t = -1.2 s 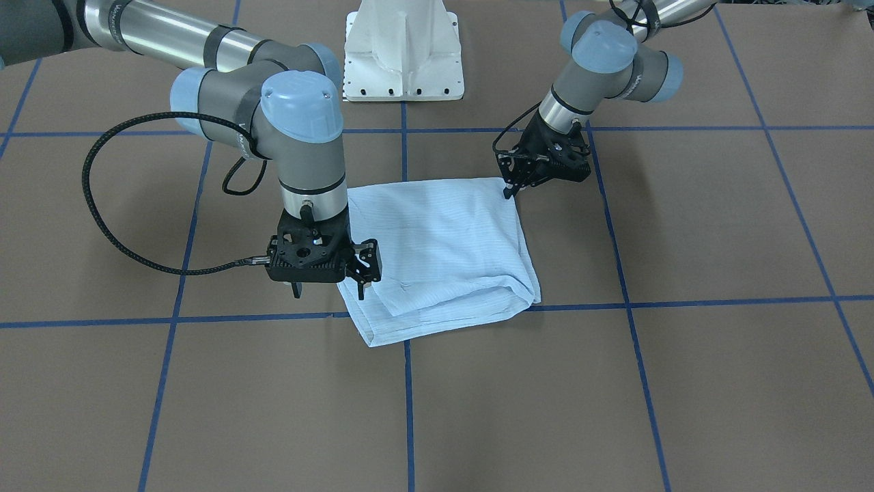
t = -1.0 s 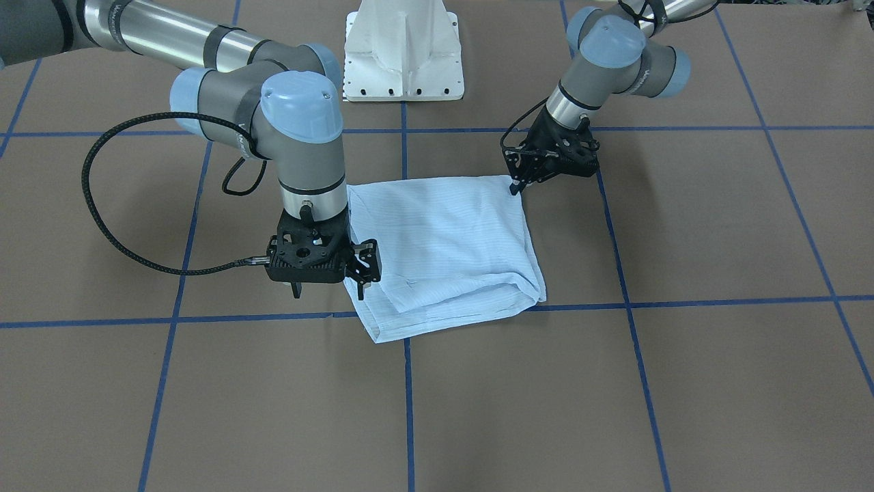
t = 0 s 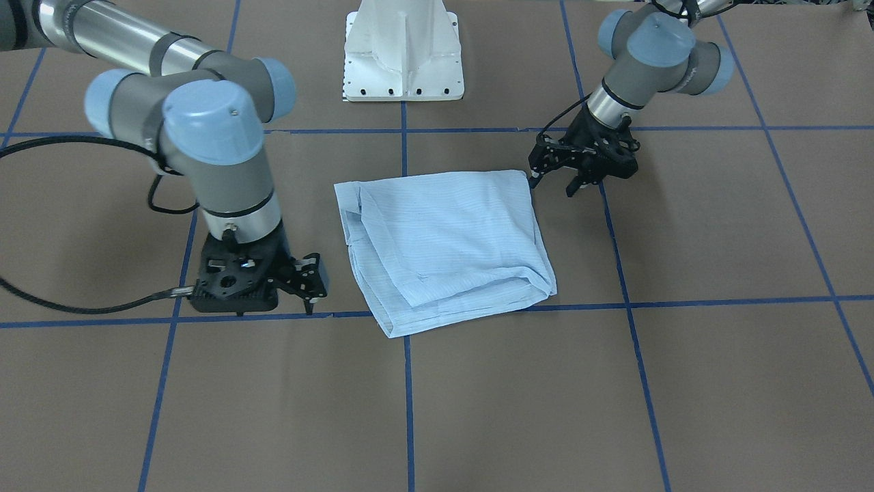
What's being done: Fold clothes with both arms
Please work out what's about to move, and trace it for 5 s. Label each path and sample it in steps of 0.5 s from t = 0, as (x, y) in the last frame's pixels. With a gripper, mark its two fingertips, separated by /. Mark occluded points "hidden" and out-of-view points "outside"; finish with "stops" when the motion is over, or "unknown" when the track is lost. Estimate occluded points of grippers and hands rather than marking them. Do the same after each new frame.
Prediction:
robot's left gripper: (595, 204)/(553, 193) (763, 221)/(705, 205) outside outside outside outside outside stops
robot's right gripper: (269, 318)/(203, 322) (87, 306)/(12, 321) outside outside outside outside stops

